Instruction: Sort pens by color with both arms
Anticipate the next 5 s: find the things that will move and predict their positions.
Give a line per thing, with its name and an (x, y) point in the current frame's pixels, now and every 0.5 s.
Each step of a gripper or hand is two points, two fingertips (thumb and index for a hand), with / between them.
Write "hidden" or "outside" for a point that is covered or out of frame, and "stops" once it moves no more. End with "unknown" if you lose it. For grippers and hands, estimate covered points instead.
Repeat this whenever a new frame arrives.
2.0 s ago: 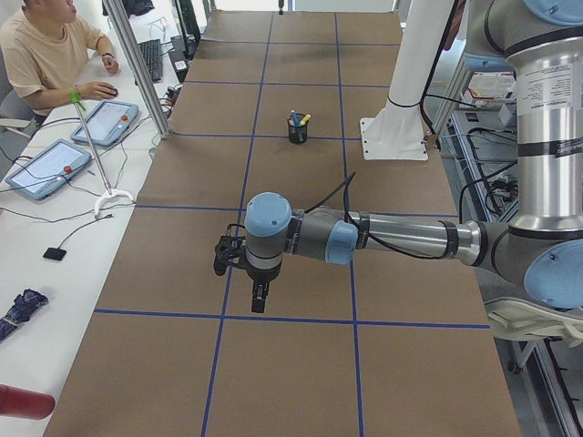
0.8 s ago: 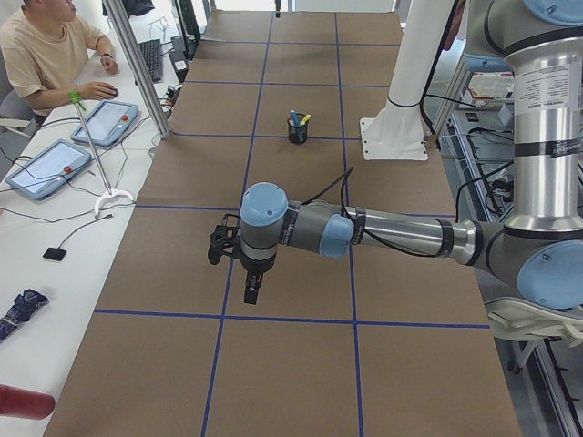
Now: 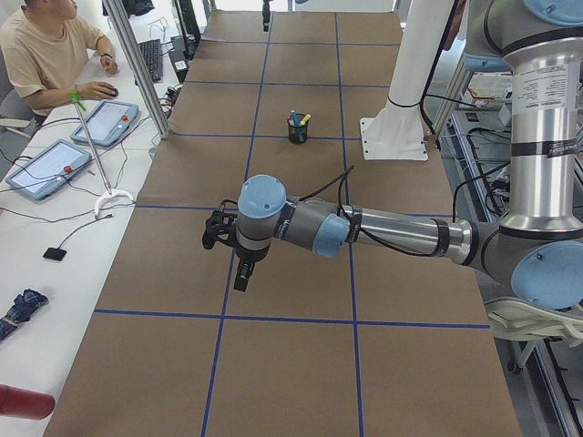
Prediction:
human hand on the left: (108, 67)/(113, 73) (106, 67)/(112, 72) (99, 56)/(103, 60) (78, 23)/(77, 19) (70, 11)/(67, 4) (72, 13)/(69, 5) stops
robot's left gripper: (241, 285)/(251, 254) (231, 256)/(240, 227) (228, 219)/(232, 192) (236, 206)/(239, 181) stops
robot's right gripper: (266, 32)/(265, 26) (270, 48)/(270, 43) (275, 70)/(280, 64) (282, 93)/(289, 86) (282, 102)/(289, 96) (284, 107)/(289, 101) (289, 112)/(293, 106) (290, 114)/(293, 109) stops

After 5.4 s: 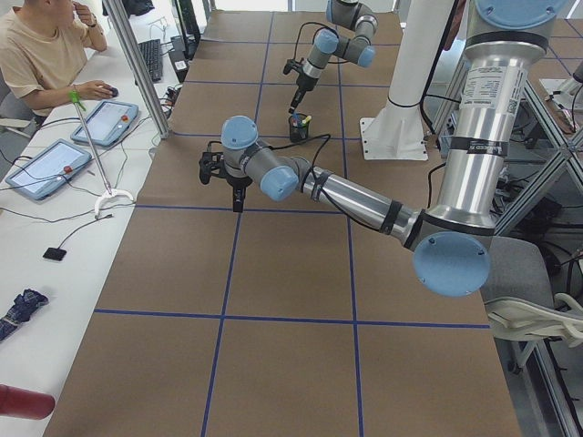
blue marker pen: (297, 126) (293, 116) (287, 103) (277, 89) (259, 80) (240, 79) (222, 79) (204, 81) (214, 91) (225, 102) (235, 110)
human hand on the left: (76, 12)/(72, 4) (75, 16)/(70, 11) (75, 20)/(70, 16) (76, 23)/(71, 20) (77, 29)/(74, 35) (77, 29)/(74, 35) stops
robot's right gripper: (290, 114)/(291, 112) (286, 106)/(287, 104) (281, 91)/(283, 89) (269, 77)/(270, 75) (253, 67)/(254, 65) (237, 65)/(237, 63) (218, 68)/(219, 65) (201, 71)/(203, 68) (200, 73)/(202, 70) (209, 82)/(210, 79) (218, 85)/(221, 77)

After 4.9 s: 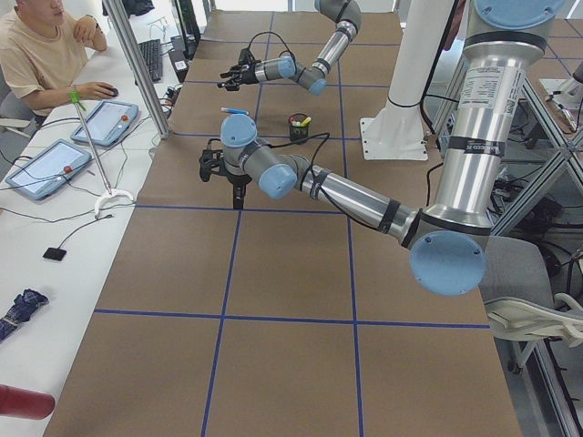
robot's left gripper: (239, 206)/(242, 181) (239, 205)/(242, 180) (239, 204)/(242, 179) (239, 202)/(242, 177) (240, 198)/(243, 173) (245, 176)/(247, 152) (257, 151)/(258, 129) (276, 133)/(275, 114) (284, 130)/(284, 113) (289, 125)/(289, 115) (290, 122)/(290, 112)
robot's right gripper: (218, 85)/(220, 78) (221, 85)/(224, 72) (233, 91)/(234, 81) (260, 93)/(261, 82) (279, 101)/(280, 91) (277, 96)/(278, 85) (263, 77)/(263, 66) (259, 60)/(256, 49) (259, 50)/(254, 39) stops

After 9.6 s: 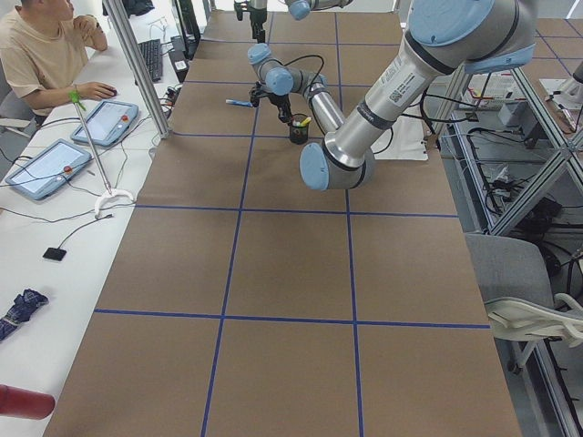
white marker with red cap: (297, 129) (297, 129) (298, 129) (299, 124) (300, 115) (301, 105) (286, 96) (268, 93) (249, 96) (230, 99) (227, 102)
human hand on the left: (77, 26)/(81, 35) (77, 26)/(81, 35) (77, 26)/(81, 35) (77, 26)/(81, 35) (77, 26)/(81, 35) (77, 26)/(81, 35) (77, 26)/(81, 33) (78, 24)/(80, 28) (78, 21)/(77, 20) (79, 18)/(74, 11) (80, 19)/(77, 12)
robot's left gripper: (291, 126)/(291, 120) (292, 125)/(293, 119) (293, 124)/(293, 120) (294, 119)/(294, 116) (299, 110)/(300, 107) (297, 98)/(297, 94) (286, 86)/(287, 82) (266, 83)/(267, 79) (248, 91)/(249, 87) (236, 98)/(236, 94) (232, 99)/(233, 96)

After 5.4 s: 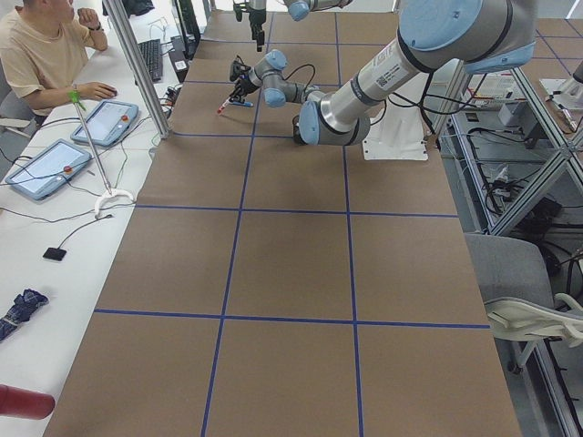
white marker with red cap: (225, 105) (227, 105) (228, 106) (231, 107) (234, 109) stops
robot's left gripper: (231, 101)/(231, 98) (230, 99)/(231, 96) (231, 102)/(231, 98) (232, 103)/(233, 93) (234, 99)/(237, 83) (240, 89)/(243, 74) (256, 96)/(260, 82) (272, 115)/(276, 99) (282, 119)/(286, 103) (277, 122)/(281, 104) (269, 139)/(277, 120)
robot's right gripper: (259, 52)/(254, 42) (259, 53)/(254, 42) (259, 52)/(254, 42) (259, 52)/(254, 42) (259, 52)/(254, 41) (259, 52)/(254, 42) (259, 52)/(254, 41) (259, 52)/(254, 41) (259, 53)/(255, 42) (259, 62)/(258, 53) (264, 80)/(267, 73)

